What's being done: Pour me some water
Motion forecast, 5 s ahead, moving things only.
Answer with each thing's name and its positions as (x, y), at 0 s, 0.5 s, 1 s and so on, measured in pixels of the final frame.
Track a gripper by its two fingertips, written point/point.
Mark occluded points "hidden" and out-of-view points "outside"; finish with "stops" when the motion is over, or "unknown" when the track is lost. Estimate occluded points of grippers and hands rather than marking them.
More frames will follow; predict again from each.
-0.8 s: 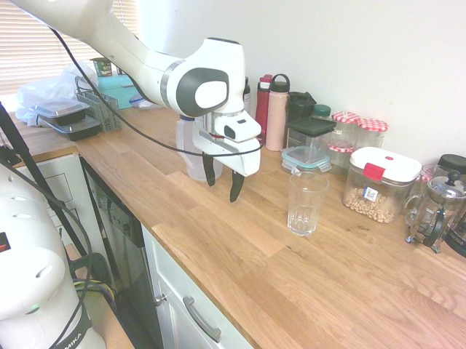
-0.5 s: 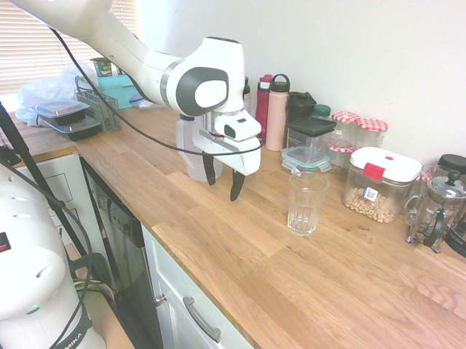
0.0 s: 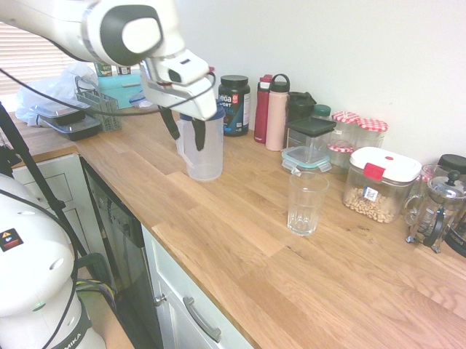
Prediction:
clear plastic pitcher with blue lid: (202, 141) (202, 141) (202, 141) (205, 140) (206, 140) (200, 136) (201, 139) (221, 167) (260, 204) (316, 222) (339, 194)
gripper: (205, 148)/(182, 139) (187, 127)/(166, 122) (199, 137)/(179, 131) (199, 137)/(185, 134) (195, 135)/(188, 134) (189, 129)/(187, 129) (183, 135)/(181, 134) (206, 153)/(203, 153) (277, 210)/(273, 210) (332, 196)/(328, 196) (345, 140)/(341, 141)

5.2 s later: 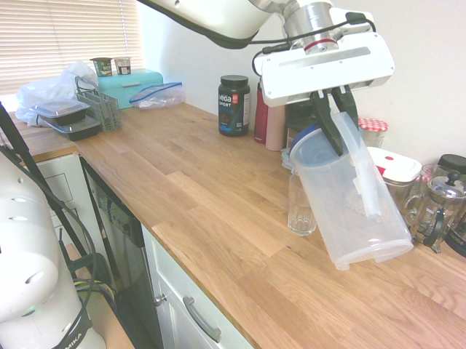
clear plastic pitcher with blue lid: (349, 193) (348, 191) (340, 192) (308, 174) (226, 143) (194, 127) (207, 128) (210, 131) (210, 135) stops
gripper: (350, 143)/(346, 144) (348, 143)/(344, 144) (343, 148)/(339, 149) (315, 134)/(311, 134) (228, 116)/(224, 116) (182, 115)/(180, 115) (193, 123)/(192, 122) (197, 127)/(196, 126) (194, 129)/(193, 128) (193, 126)/(192, 126) (187, 128)/(180, 124)

